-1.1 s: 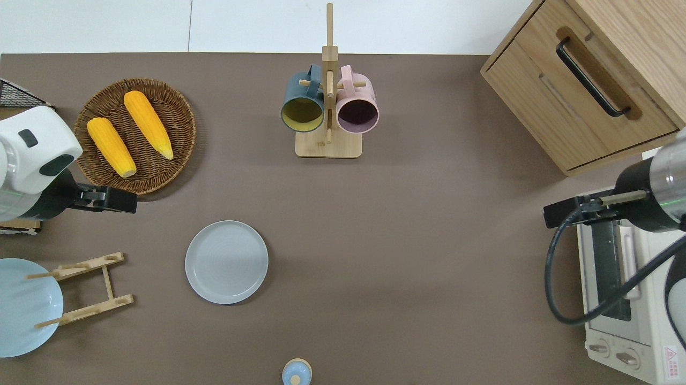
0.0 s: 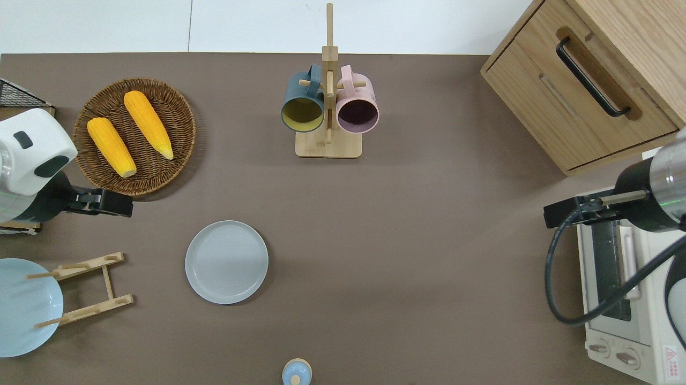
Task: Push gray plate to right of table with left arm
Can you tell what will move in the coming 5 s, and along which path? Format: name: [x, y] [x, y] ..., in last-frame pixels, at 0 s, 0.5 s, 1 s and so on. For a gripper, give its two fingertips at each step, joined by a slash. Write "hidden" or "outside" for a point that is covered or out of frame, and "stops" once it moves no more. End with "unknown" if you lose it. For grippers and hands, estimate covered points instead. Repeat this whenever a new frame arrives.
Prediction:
gray plate: [226, 262] [226, 262] [226, 262] [226, 262] [229, 262] [232, 261] [235, 261] [238, 263] [276, 262] [355, 262] [380, 262]
left gripper: [133, 202]/[132, 211] [144, 214]/[143, 223] [174, 246]/[174, 253] [192, 257]/[192, 263] [201, 261]/[201, 268] [207, 265]/[207, 271] [212, 267]/[212, 273] [215, 265]/[215, 271] [256, 263]/[256, 270] [344, 264]/[344, 272] [369, 266]/[370, 272]

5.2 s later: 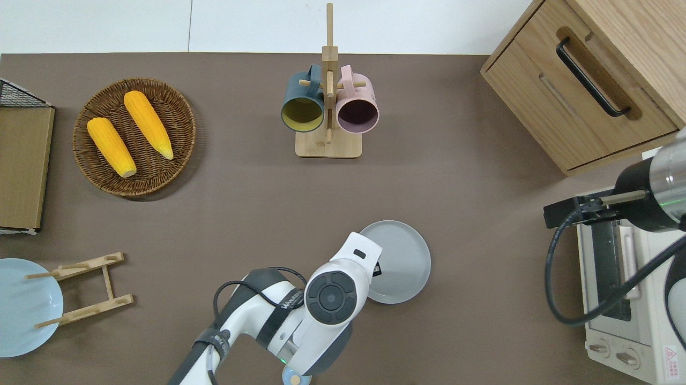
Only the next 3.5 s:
gray plate: [390, 262] [449, 262] [459, 262] stops
left gripper: [379, 266]/[381, 273] [438, 267]/[439, 274] [446, 266]/[447, 273] [416, 251]/[417, 258] [325, 235]/[326, 244] [231, 214]/[230, 225] [159, 198]/[158, 208] [135, 200]/[133, 210]

